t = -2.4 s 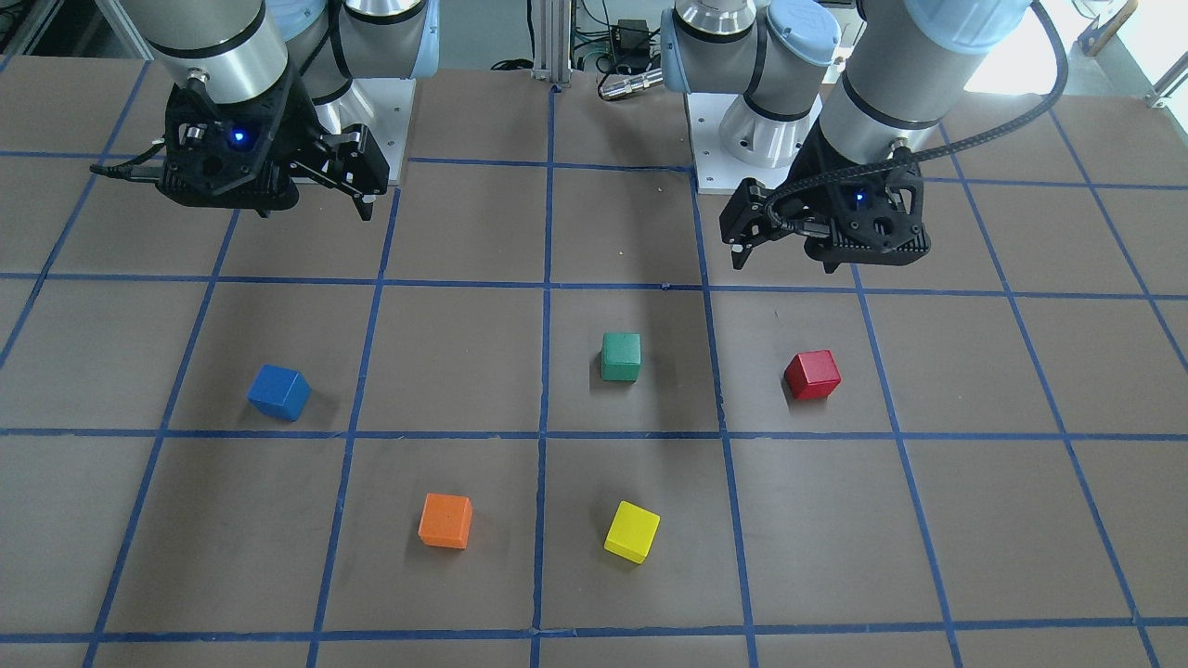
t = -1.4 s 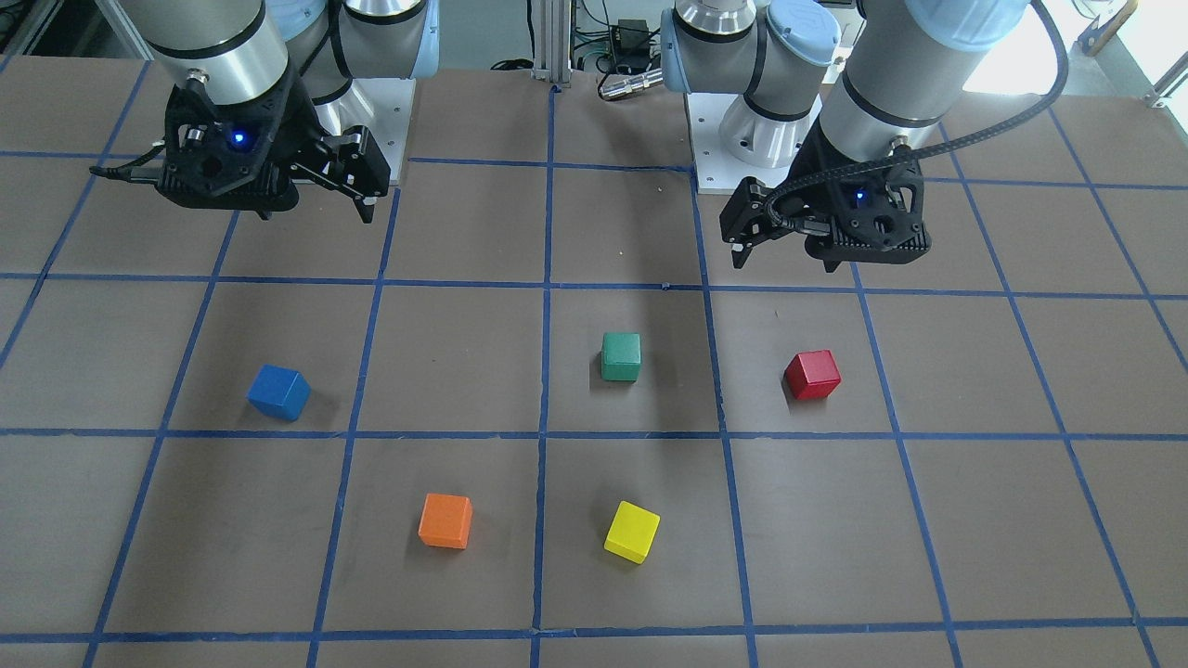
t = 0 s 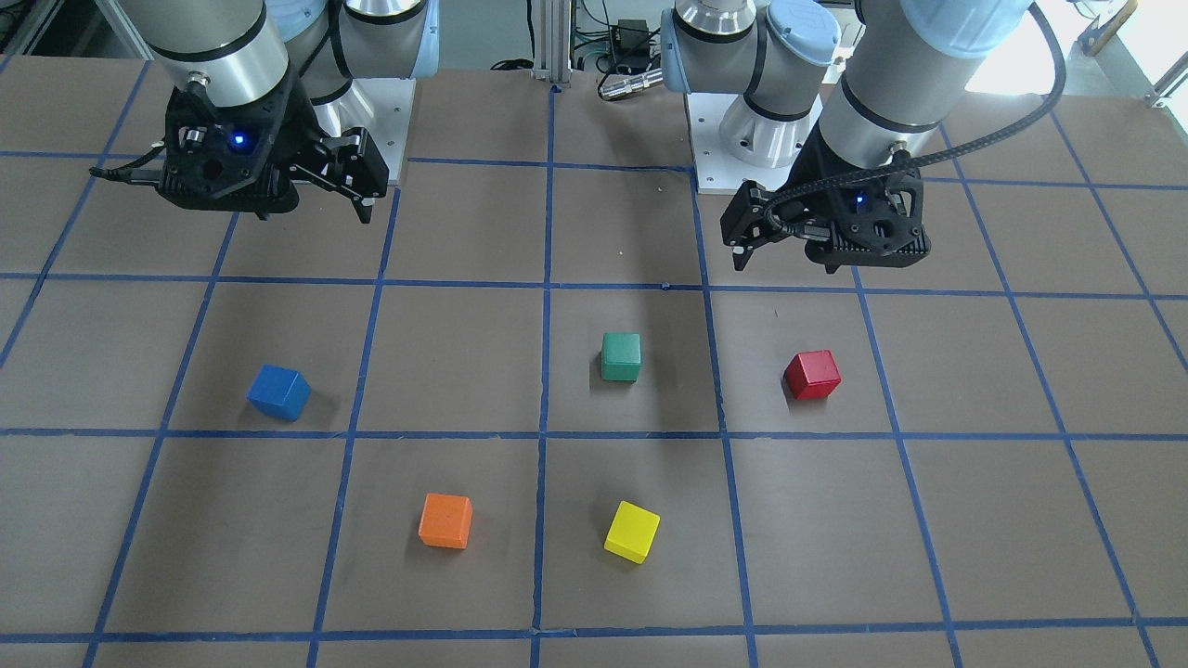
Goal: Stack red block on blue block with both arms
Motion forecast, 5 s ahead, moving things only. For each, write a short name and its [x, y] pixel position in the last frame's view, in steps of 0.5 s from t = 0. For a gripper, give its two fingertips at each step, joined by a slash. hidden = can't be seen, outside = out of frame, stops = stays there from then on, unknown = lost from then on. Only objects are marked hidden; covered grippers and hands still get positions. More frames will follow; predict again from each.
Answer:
robot's left gripper: [823, 266]/[741, 264] [841, 265]/[758, 266] [844, 265]/[761, 267] [841, 264]/[760, 266] [867, 281]/[792, 289] [874, 316]/[807, 326] [873, 338]/[808, 346] [862, 354]/[799, 361] [852, 360]/[791, 366] [842, 364]/[788, 369] [856, 367]/[819, 371]

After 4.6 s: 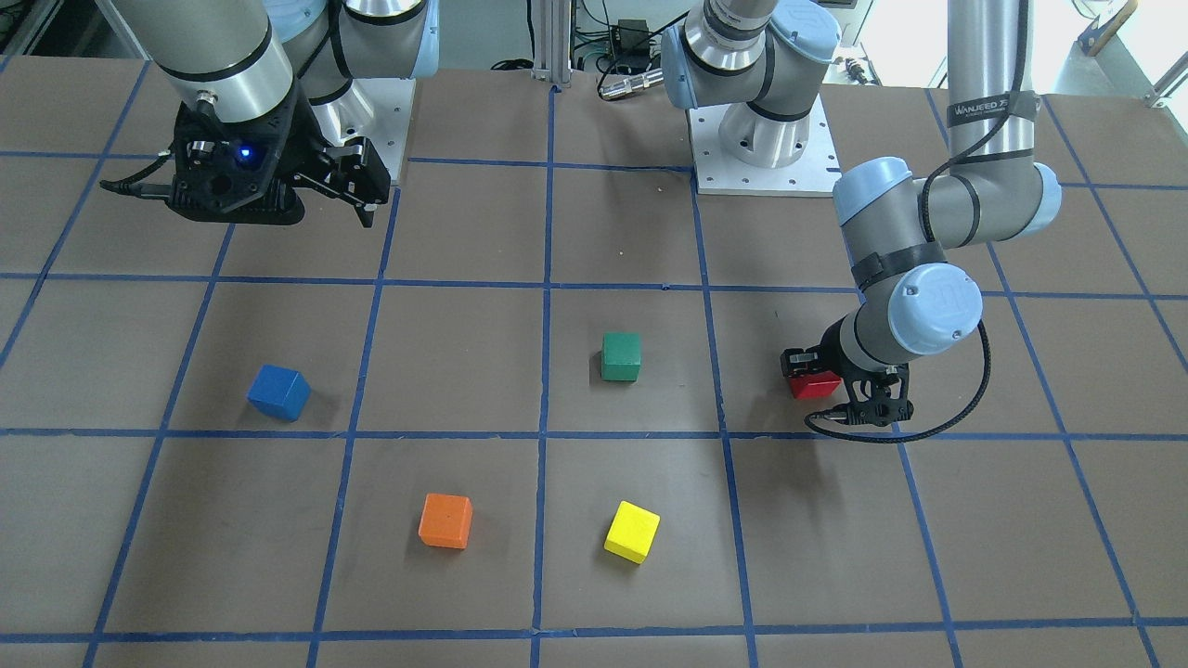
red block: [811, 375] [807, 377] [803, 380] [725, 384] [656, 389] [601, 395] [555, 399] stops
robot's left gripper: [839, 365]/[790, 370] [861, 367]/[823, 371] [839, 368]/[796, 369] [743, 376]/[700, 376] [666, 387]/[624, 385] [604, 399]/[564, 395] [578, 395]/[539, 392] [571, 395]/[529, 392] [598, 398]/[528, 395] [686, 403]/[609, 405] [782, 366]/[699, 372]

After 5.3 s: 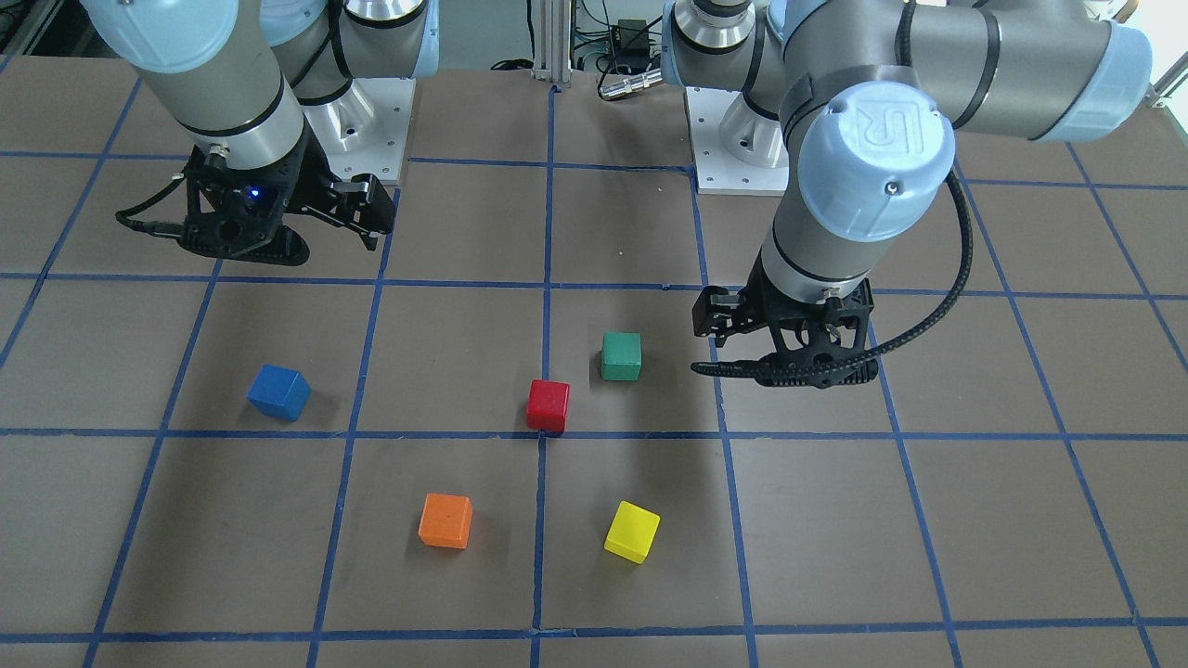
red block: [548, 405] [548, 405] [548, 405] [548, 405] [548, 405] [548, 405] [548, 405] [546, 407] [535, 403] [512, 394] [490, 385]
robot's left gripper: [807, 333]/[722, 337] [813, 297]/[728, 296] [800, 299]/[718, 296] [798, 299]/[717, 296] [799, 295]/[719, 291] [807, 292]/[727, 289] stops
robot's right gripper: [372, 242]/[285, 233] [413, 272]/[329, 262] [452, 306]/[372, 295] [496, 345]/[421, 332] [537, 383]/[467, 368] [573, 399]/[506, 385] [577, 407]/[513, 388] [578, 409]/[517, 389] [574, 408]/[522, 391] [566, 405]/[529, 393] [531, 381]/[490, 371]

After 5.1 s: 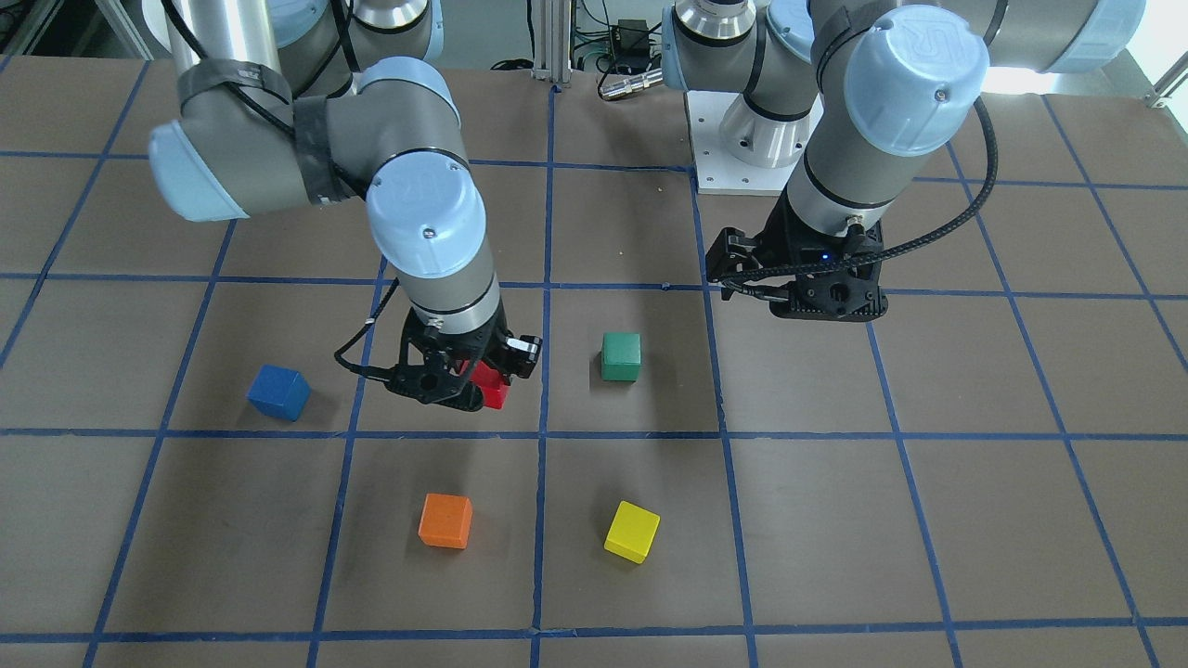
red block: [484, 382] [389, 377] [297, 373] [273, 369] [264, 370] stops
robot's right gripper: [510, 377]/[468, 367] [407, 360]/[362, 349] [319, 367]/[273, 358] [293, 363]/[248, 356] [276, 368]/[233, 359] [282, 375]/[240, 366] stops

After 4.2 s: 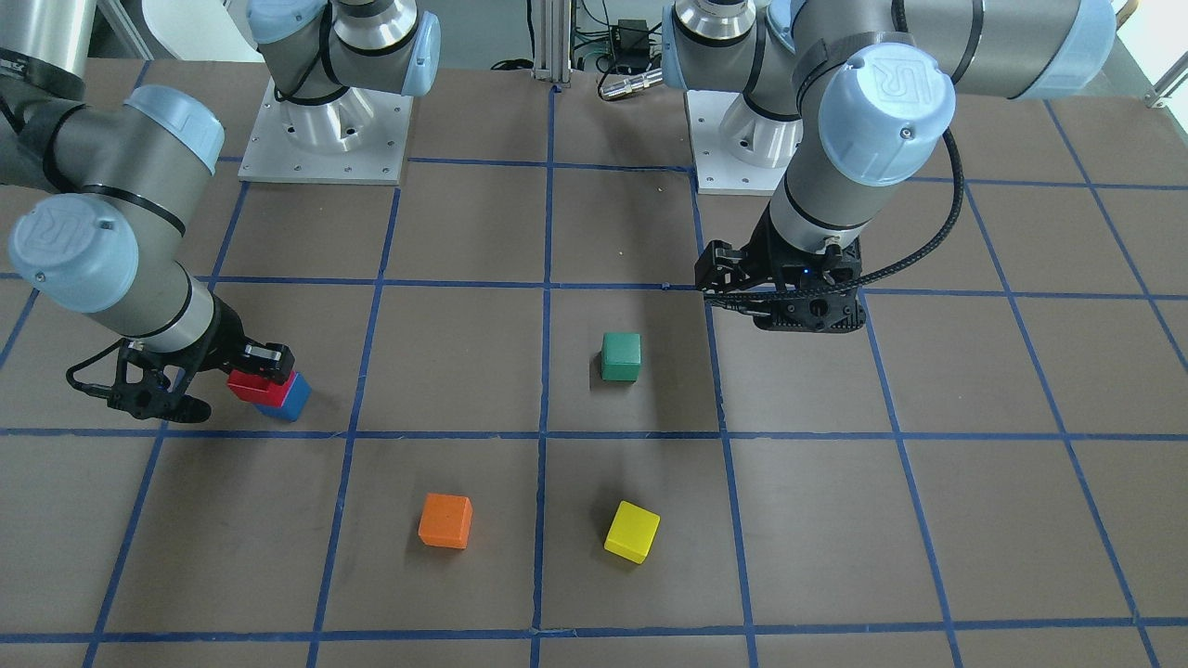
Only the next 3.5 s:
robot's left gripper: [795, 300]/[718, 298] [795, 301]/[718, 298] [795, 300]/[718, 298] [798, 298]/[719, 295] [801, 300]/[721, 299] [807, 248]/[726, 248] [812, 221]/[729, 222] [813, 240]/[730, 242]
robot's right gripper: [281, 378]/[240, 369] [284, 377]/[244, 368] [288, 376]/[232, 365] [267, 361]/[190, 345] [297, 311]/[208, 298] [355, 283]/[265, 273] [373, 249]/[284, 241] [375, 224]/[287, 217]

